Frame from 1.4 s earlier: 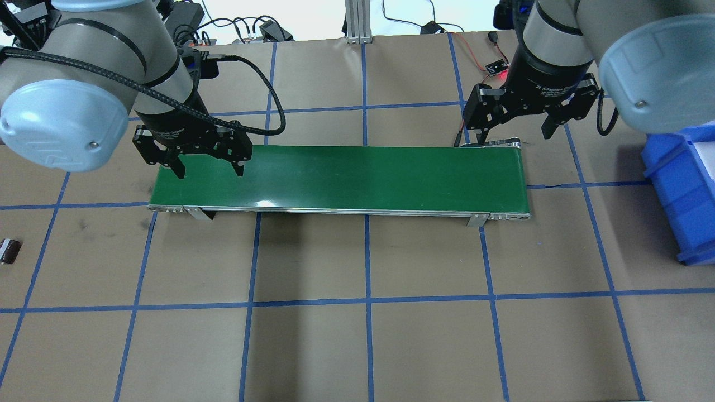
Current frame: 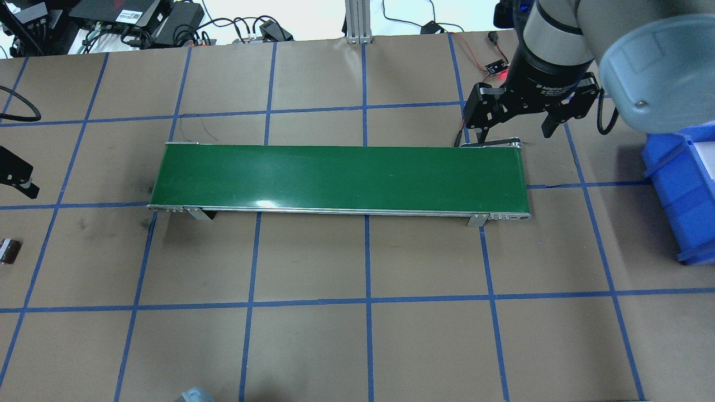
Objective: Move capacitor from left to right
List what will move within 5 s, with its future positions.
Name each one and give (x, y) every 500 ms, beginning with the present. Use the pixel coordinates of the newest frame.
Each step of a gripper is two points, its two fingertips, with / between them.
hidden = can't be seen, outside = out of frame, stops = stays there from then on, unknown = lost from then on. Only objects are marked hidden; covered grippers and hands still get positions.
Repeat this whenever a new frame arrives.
small black capacitor: (9, 251) (9, 251) (9, 251) (9, 251) (9, 251) (4, 247) (1, 229) (56, 172) (116, 161) (156, 163) (169, 168)
robot's left gripper: outside/(35, 194) outside/(1, 209) outside outside/(8, 247) outside/(26, 256) outside/(14, 256) outside (52, 167)/(67, 170) (129, 148)/(144, 150) (155, 167)/(168, 167) (162, 173)/(175, 173)

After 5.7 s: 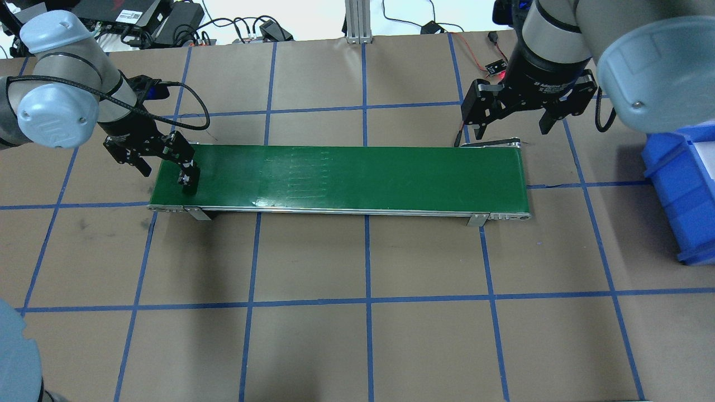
small black capacitor: (188, 175) (205, 174) (224, 173) (240, 174) (259, 174) (279, 174) (298, 174) (316, 174) (334, 175) (353, 175) (375, 175)
robot's left gripper: (152, 174)/(190, 173) (118, 177)/(163, 179) (96, 169)/(147, 171) (79, 179)/(135, 177) (74, 184)/(131, 181) stops
robot's right gripper: (479, 134)/(539, 129) (479, 134)/(539, 130) (479, 134)/(539, 130) (475, 138)/(532, 134) (459, 136)/(509, 132) (453, 146)/(499, 143) (452, 151)/(498, 148) (445, 163)/(489, 162) (442, 163)/(486, 162) (438, 167)/(482, 167) (433, 167)/(475, 169)

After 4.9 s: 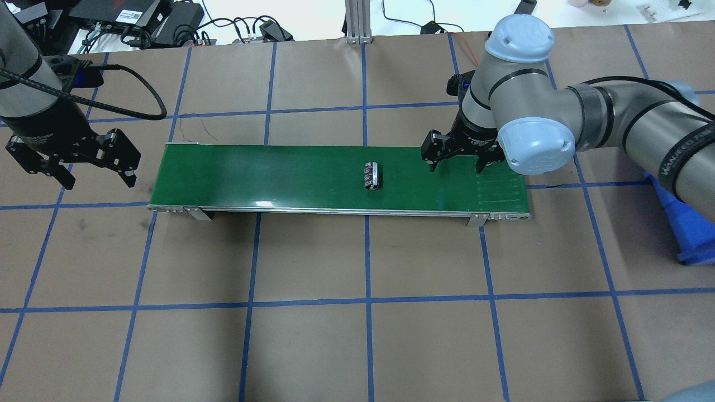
small black capacitor: (372, 175) (391, 175) (411, 176) (431, 176) (452, 176) (474, 174) (549, 130) (674, 125) hidden (712, 166) (712, 168)
robot's right gripper: (434, 167)/(476, 169) (430, 165)/(472, 169) (427, 165)/(469, 170) (426, 168)/(468, 173) (438, 175)/(474, 175) (462, 178)/(477, 176) (543, 126)/(559, 123) (676, 125)/(693, 120) outside outside outside

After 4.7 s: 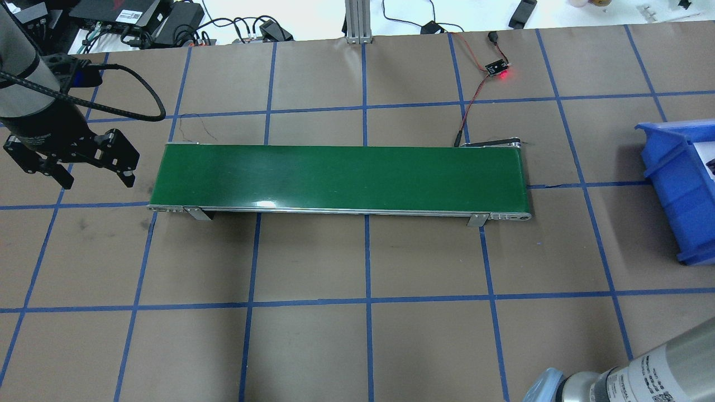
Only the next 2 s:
robot's left gripper: (73, 185)/(130, 183) (74, 184)/(131, 181) (88, 183)/(145, 175) (101, 183)/(159, 175) (101, 185)/(159, 178)
robot's right gripper: outside outside (690, 124)/outside (568, 122)/(625, 112) (522, 135)/(579, 125)

